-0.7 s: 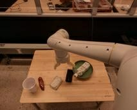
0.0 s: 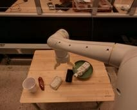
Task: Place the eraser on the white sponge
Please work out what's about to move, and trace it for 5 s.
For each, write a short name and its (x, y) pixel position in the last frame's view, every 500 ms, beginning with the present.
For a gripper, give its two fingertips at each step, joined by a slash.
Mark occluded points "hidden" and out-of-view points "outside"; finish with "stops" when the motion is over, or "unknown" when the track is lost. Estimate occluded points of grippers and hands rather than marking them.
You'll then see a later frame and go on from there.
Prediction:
robot's right gripper: (73, 67)/(56, 69) (73, 67)/(56, 69) (73, 67)/(56, 69) (73, 67)/(56, 69) (73, 67)/(56, 69) (73, 68)/(56, 69) (73, 75)/(59, 73) (76, 79)/(62, 76) (75, 78)/(62, 75) (74, 78)/(61, 75) (73, 79)/(60, 77)

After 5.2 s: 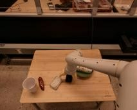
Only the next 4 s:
black eraser: (69, 76) (69, 76) (69, 76) (70, 76) (68, 73) (63, 72) (59, 76) (57, 81) (56, 83)
robot's right gripper: (74, 79)/(60, 77) (74, 78)/(60, 76) (73, 78)/(61, 77) (70, 77)/(64, 77) (67, 74)/(66, 74) (61, 71)/(60, 71) (56, 76)/(55, 77) (59, 80)/(52, 83) (58, 82)/(48, 86)

